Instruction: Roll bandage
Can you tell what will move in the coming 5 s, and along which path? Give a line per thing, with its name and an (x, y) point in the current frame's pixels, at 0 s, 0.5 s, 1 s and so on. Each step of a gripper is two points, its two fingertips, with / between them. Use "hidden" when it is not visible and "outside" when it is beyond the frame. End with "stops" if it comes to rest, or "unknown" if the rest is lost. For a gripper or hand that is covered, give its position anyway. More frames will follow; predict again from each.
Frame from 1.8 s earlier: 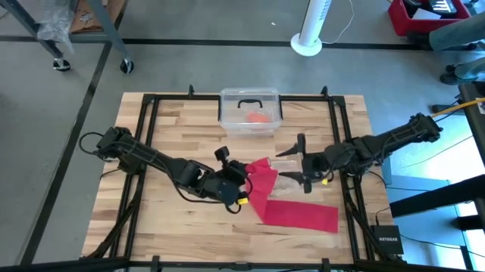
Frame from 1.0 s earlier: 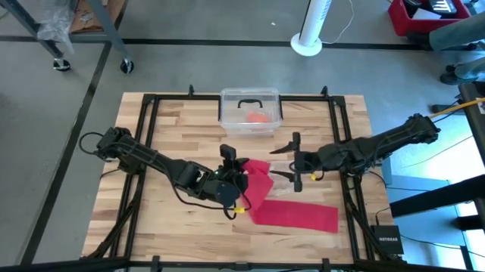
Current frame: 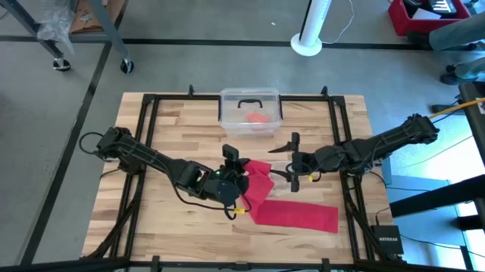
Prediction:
pink bandage: (280, 204) (283, 204) (286, 204) (287, 205) (283, 208) (280, 211) (269, 222) (266, 227) (268, 227) (270, 229) (274, 232)
robot's left gripper: (250, 160)/(250, 163) (250, 164)/(250, 167) (243, 171)/(244, 180) (240, 199)/(243, 211) (244, 199)/(247, 211) (249, 217)/(249, 218) (233, 251)/(233, 251) (232, 251)/(232, 251) (238, 235)/(237, 240) (220, 231)/(220, 241) (223, 215)/(224, 224)
robot's right gripper: (267, 169)/(268, 152) (265, 169)/(265, 159) (269, 167)/(269, 166) (276, 181)/(277, 181) (261, 196)/(261, 195) (261, 196)/(261, 195) (268, 190)/(269, 189) (270, 184)/(270, 182) (269, 187)/(269, 186) (268, 193)/(268, 192) (266, 205)/(266, 204)

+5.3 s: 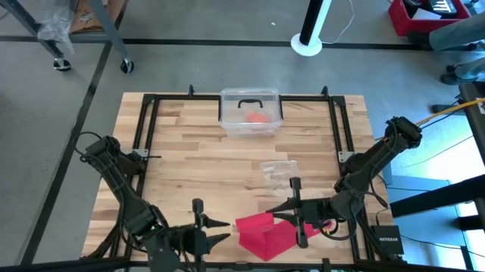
robot's left gripper: (230, 225)/(231, 233) (230, 231)/(230, 237) (230, 230)/(231, 237) (232, 228)/(232, 234) (234, 222)/(235, 228) (233, 221)/(233, 222) (234, 211)/(234, 211) (235, 209)/(235, 210) (234, 212)/(234, 212) (234, 211)/(234, 212) (229, 212)/(229, 212)
robot's right gripper: (266, 214)/(266, 213) (265, 221)/(265, 220) (260, 222)/(260, 221) (259, 224)/(259, 222) (256, 221)/(256, 220) (262, 215)/(262, 210) (284, 218)/(283, 206) (267, 226)/(267, 216) (264, 234)/(264, 225) (258, 239)/(257, 231) (255, 231)/(255, 230)

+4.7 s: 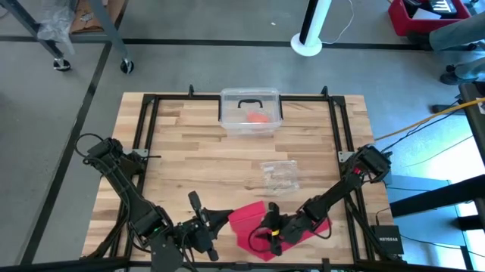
pink bandage: (271, 232) (265, 230) (265, 231) (265, 231) (265, 230) (267, 230) (262, 227) (269, 227) (268, 217) (258, 209) (256, 213)
robot's left gripper: (233, 212)/(234, 212) (215, 214)/(216, 215) (217, 218)/(218, 218) (220, 214)/(220, 215) (220, 214)/(221, 215) (225, 215)/(225, 216) (224, 204)/(224, 204) (234, 205)/(234, 205) (237, 210)/(237, 210) (239, 227)/(239, 227) (239, 221)/(239, 222)
robot's right gripper: (255, 236)/(256, 228) (259, 229)/(259, 228) (256, 233)/(256, 228) (264, 229)/(263, 217) (247, 236)/(245, 224) (242, 236)/(240, 226) (247, 257)/(247, 256) (250, 268)/(250, 267) (243, 214)/(243, 213) (237, 172)/(237, 170) (237, 183)/(238, 172)

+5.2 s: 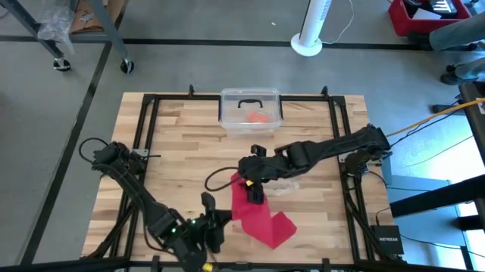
pink bandage: (258, 215) (254, 216) (255, 217) (254, 216) (261, 228) (261, 228) (264, 227) (263, 224) (262, 225) (259, 216) (253, 217)
robot's left gripper: (236, 210)/(236, 210) (234, 210)/(234, 211) (233, 211)/(233, 211) (233, 211)/(233, 211) (233, 212)/(233, 212) (235, 213)/(235, 214) (239, 213)/(239, 214) (240, 211)/(240, 211) (240, 211)/(240, 211) (237, 219)/(237, 219) (228, 246)/(228, 246)
robot's right gripper: (240, 185)/(241, 173) (235, 184)/(238, 172) (239, 192)/(243, 179) (242, 182)/(246, 169) (263, 192)/(265, 177) (276, 218)/(276, 202) (269, 229)/(267, 215) (265, 228)/(264, 220) (264, 250)/(264, 249) (267, 187)/(267, 186) (262, 151)/(263, 150)

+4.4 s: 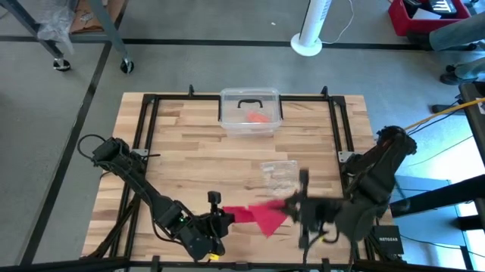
pink bandage: (260, 215) (254, 217) (249, 218) (246, 220) (247, 216) (250, 205) (253, 192) (254, 186) (256, 184) stops
robot's left gripper: (237, 217)/(237, 217) (230, 242)/(230, 242) (226, 249)/(226, 249) (226, 248)/(226, 248) (233, 225)/(233, 226) (243, 192)/(243, 192) (247, 167)/(247, 167) (253, 164)/(254, 164) (255, 160)/(255, 160) (255, 156)/(255, 156) (256, 155)/(256, 156)
robot's right gripper: (267, 203)/(267, 203) (263, 150)/(263, 149) (264, 167)/(265, 164) (266, 195)/(267, 178) (267, 191)/(266, 175) (270, 186)/(268, 169) (271, 193)/(267, 177) (269, 194)/(263, 178) (270, 197)/(264, 181) stops

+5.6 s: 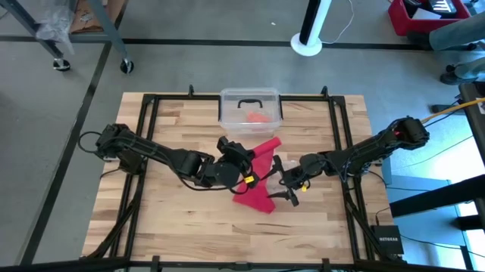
pink bandage: (255, 179) (257, 177) (259, 171) (258, 166) (256, 168) (259, 175) (241, 207) (242, 201) (244, 166) (247, 154) (245, 152)
robot's left gripper: (257, 151)/(257, 151) (263, 151)/(263, 151) (254, 151)/(254, 151) (248, 155)/(248, 156) (247, 155)/(247, 156) (240, 173)/(240, 173) (208, 228)/(208, 228) (209, 196)/(209, 196) (216, 145)/(216, 145) (221, 132)/(222, 132) (221, 134)/(222, 134)
robot's right gripper: (266, 196)/(259, 181) (262, 185)/(258, 169) (268, 182)/(264, 167) (266, 172)/(268, 157) (266, 176)/(266, 167) (277, 174)/(277, 173) (285, 167)/(286, 165) (289, 165)/(291, 151) (282, 190)/(282, 173) (264, 195)/(267, 179) (252, 189)/(255, 175)

